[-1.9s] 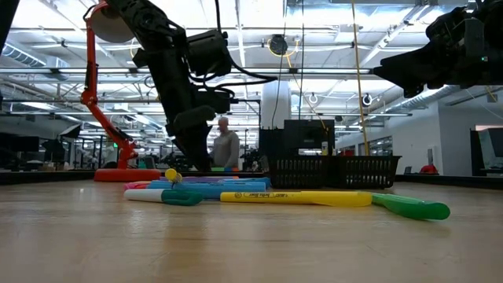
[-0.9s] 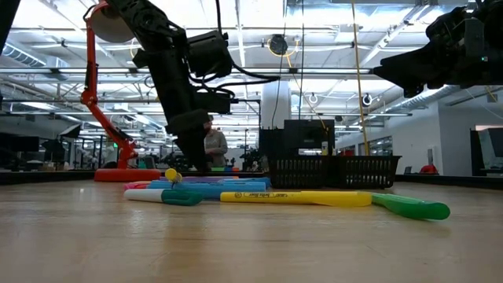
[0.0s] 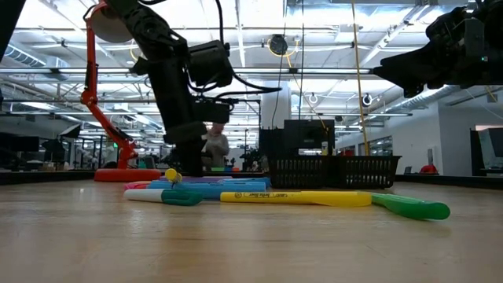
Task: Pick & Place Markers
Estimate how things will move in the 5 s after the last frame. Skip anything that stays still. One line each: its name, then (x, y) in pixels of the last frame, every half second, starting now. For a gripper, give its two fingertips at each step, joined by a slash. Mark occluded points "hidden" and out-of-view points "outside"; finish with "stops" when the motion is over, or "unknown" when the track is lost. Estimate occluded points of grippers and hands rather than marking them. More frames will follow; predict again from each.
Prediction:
orange marker: hidden hidden hidden hidden hidden (204, 178) (219, 141) (238, 108) (257, 107) (273, 116) (282, 129)
robot's left gripper: (201, 181)/(203, 184) (199, 188)/(200, 191) (201, 189)/(201, 191) (202, 189)/(202, 190) (202, 189)/(203, 190) (206, 184)/(206, 187) (222, 145)/(224, 146) (244, 105)/(249, 104) (253, 105)/(258, 102) (282, 117)/(288, 114) (282, 125)/(288, 122)

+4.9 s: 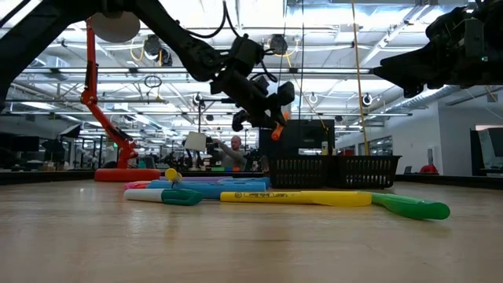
orange marker: (281, 126) (287, 143) hidden hidden hidden hidden hidden hidden hidden hidden hidden
robot's left gripper: (282, 125)/(288, 122) (285, 125)/(291, 122) (288, 115)/(299, 110) (237, 114)/(240, 110) (225, 143)/(232, 141) (262, 91)/(268, 83) (256, 110)/(254, 105) (215, 171)/(206, 177) (224, 195)/(219, 199) (220, 205)/(216, 209) (219, 206)/(216, 210)

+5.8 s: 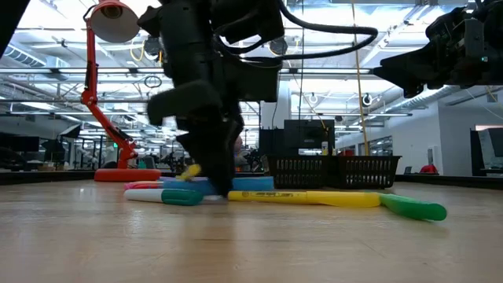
blue marker: (218, 186) (230, 172) (243, 138) (263, 88) (282, 76) (284, 91) (279, 104) (276, 115) hidden hidden hidden
yellow and white marker: (188, 175) (200, 168) (211, 184) (213, 189) stops
robot's left gripper: (234, 191)/(232, 193) (245, 177)/(243, 179) (263, 139)/(261, 140) (271, 91)/(270, 93) (295, 66)/(296, 69) (288, 88)/(293, 88) (270, 106)/(275, 103) (280, 111)/(286, 108) (284, 106)/(294, 101) (246, 82)/(250, 78) (205, 131)/(210, 130)

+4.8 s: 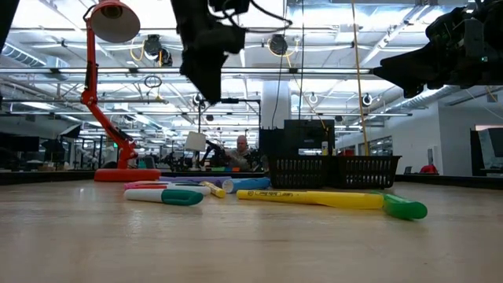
purple marker: (196, 181) (196, 181) (196, 181) (196, 181) (194, 178) (221, 162) (248, 145) (274, 128) (284, 140) hidden hidden
robot's left gripper: (212, 105)/(217, 103) (199, 161)/(204, 163) (189, 181)/(192, 185) (187, 189)/(189, 193) (190, 182)/(191, 183) (229, 100)/(233, 97) (266, 70)/(269, 68) (275, 129)/(280, 128) (283, 143)/(288, 141) (283, 143)/(294, 139) (290, 93)/(297, 87)

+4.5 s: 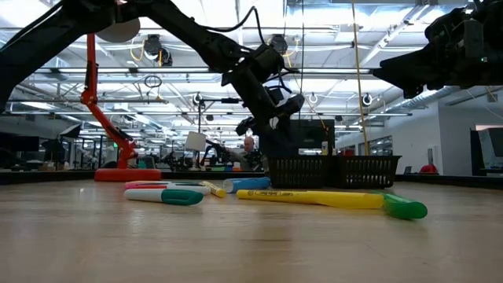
blue marker with pale end: (246, 185) (246, 185) (246, 185) (246, 185) (246, 185) (246, 185) (246, 185) (244, 184) (242, 184) (237, 174) (233, 149)
robot's left gripper: (283, 143)/(294, 139) (290, 93)/(297, 87) (257, 78)/(262, 73) (218, 137)/(235, 136) (228, 157)/(249, 153) (232, 188)/(254, 189) (226, 191)/(247, 195) (226, 192)/(243, 195) (231, 193)/(237, 194) (231, 172)/(236, 173) (223, 162)/(228, 163)

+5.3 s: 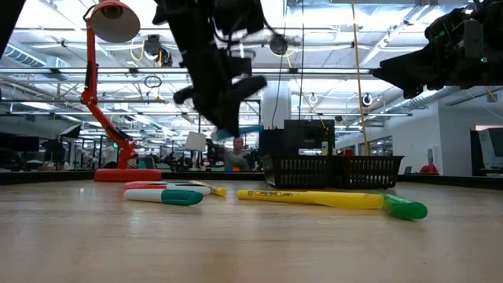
blue marker with pale end: (237, 131) (275, 83) (272, 83) (275, 90) (281, 130) hidden hidden hidden hidden hidden hidden
robot's left gripper: (233, 135)/(239, 135) (272, 88)/(277, 85) (272, 88)/(277, 85) (270, 96)/(275, 93) (279, 134)/(284, 132) (280, 138)/(287, 136) (279, 127)/(292, 121) (202, 95)/(212, 92) (176, 71)/(176, 69) (147, 148)/(149, 154) (141, 185)/(144, 188)

